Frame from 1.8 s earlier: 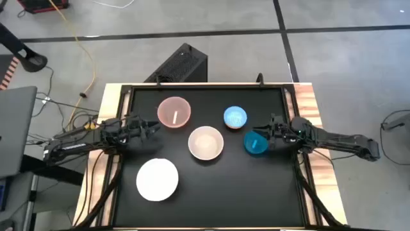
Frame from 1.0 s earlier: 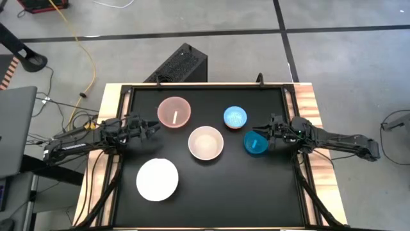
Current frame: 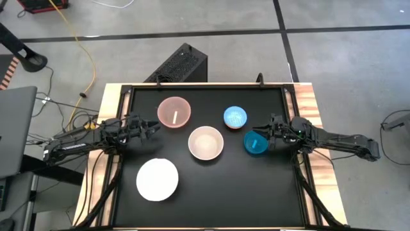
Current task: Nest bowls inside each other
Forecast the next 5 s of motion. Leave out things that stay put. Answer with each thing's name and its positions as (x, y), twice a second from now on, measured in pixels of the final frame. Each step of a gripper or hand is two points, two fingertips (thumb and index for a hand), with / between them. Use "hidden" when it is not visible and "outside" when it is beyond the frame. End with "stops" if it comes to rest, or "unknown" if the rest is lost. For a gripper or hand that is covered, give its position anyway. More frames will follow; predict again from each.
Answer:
left gripper: (160, 127)/(159, 122) (160, 127)/(159, 122) (160, 126)/(159, 121) (156, 123)/(156, 118) (155, 120)/(155, 116) (155, 118)/(154, 114) (154, 116)/(154, 111) (151, 118)/(151, 113) (148, 121)/(149, 116) (145, 124)/(146, 119) (144, 124)/(145, 119)
right gripper: (252, 130)/(252, 128) (252, 130)/(252, 128) (252, 130)/(252, 128) (254, 122)/(254, 120) (237, 119)/(238, 115) (215, 116)/(218, 110) (193, 114)/(198, 106) (186, 115)/(192, 106) (184, 116)/(191, 108) (185, 115)/(188, 111) (187, 112)/(189, 109)

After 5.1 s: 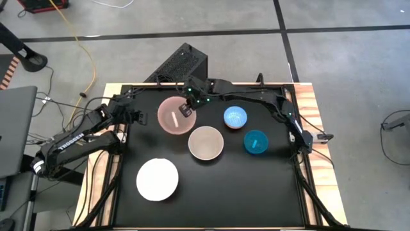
translucent pink bowl: (177, 116) (165, 146) (154, 168) (155, 176) (156, 180) stops
right gripper: (187, 112)/(190, 108) (177, 139)/(179, 135) (167, 158)/(169, 154) (167, 166)/(169, 163) (168, 170)/(170, 166) (169, 165)/(171, 159) (170, 169)/(174, 161) (170, 168)/(175, 159) (179, 156)/(185, 146) (195, 146)/(201, 137) (213, 137)/(219, 129)

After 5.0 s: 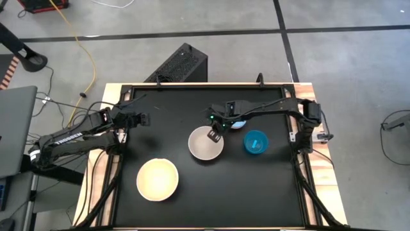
beige bowl: (206, 143) (197, 147) (189, 152) (172, 154) (162, 171) (158, 180) stops
right gripper: (213, 137)/(219, 129) (206, 140)/(210, 134) (198, 142)/(201, 138) (182, 143)/(184, 139) (170, 157)/(172, 154) (163, 165)/(165, 161) (162, 164)/(167, 157) (172, 152)/(178, 143) (198, 140)/(204, 131) (217, 130)/(224, 120) (236, 119)/(243, 110)
passer-by's hand: outside outside outside outside outside outside outside (375, 29)/(378, 33) (373, 56)/(377, 62) outside outside

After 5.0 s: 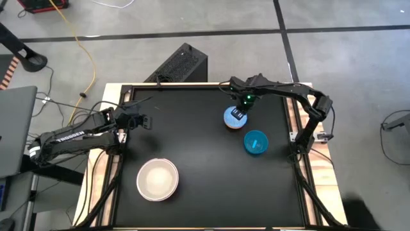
light blue patterned bowl: (235, 117) (235, 118) (229, 119) (206, 128) (174, 144) (169, 156) (163, 167) (159, 177) stops
right gripper: (236, 119)/(243, 110) (235, 117)/(241, 109) (232, 115)/(235, 112) (211, 123)/(214, 120) (181, 139)/(183, 137) (176, 150)/(178, 147) (170, 161)/(172, 158) (165, 170)/(168, 166) (164, 172)/(168, 165) (169, 165)/(175, 156) (190, 149)/(195, 140)

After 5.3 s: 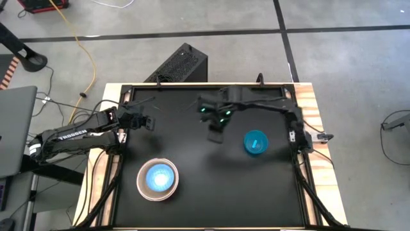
translucent teal bowl: (256, 142) (256, 142) (256, 142) (256, 142) (256, 142) (256, 142) (254, 142) (232, 144) (196, 152) (162, 168) (157, 175)
right gripper: (213, 136)/(217, 126) (250, 133)/(256, 124) (259, 136)/(265, 128) (256, 137)/(263, 129) (256, 138)/(261, 131) (255, 138)/(259, 133) (254, 138)/(257, 134) (234, 139)/(237, 136) (200, 146)/(202, 143) (168, 162)/(170, 158) (164, 168)/(166, 165)
passer-by's hand: outside outside outside outside outside outside (352, 110)/(355, 117) (366, 53)/(370, 58) outside outside outside

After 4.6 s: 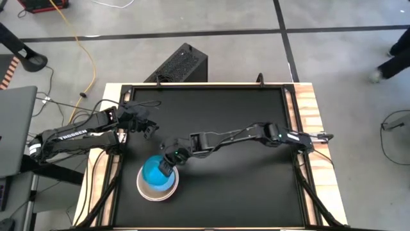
left gripper: (152, 133)/(158, 127) (152, 133)/(158, 128) (152, 133)/(158, 128) (152, 133)/(158, 128) (152, 133)/(159, 127) (161, 128)/(164, 123) (169, 123)/(169, 119) (166, 124)/(166, 120) (163, 125)/(163, 120) stops
right gripper: (163, 164)/(165, 161) (164, 169)/(167, 166) (164, 170)/(168, 164) (164, 168)/(170, 161) (174, 158)/(180, 149) (204, 144)/(207, 134) (230, 137)/(231, 128) (236, 138)/(237, 132) (243, 138)/(244, 136) (248, 136)/(248, 134) (251, 133)/(251, 132)

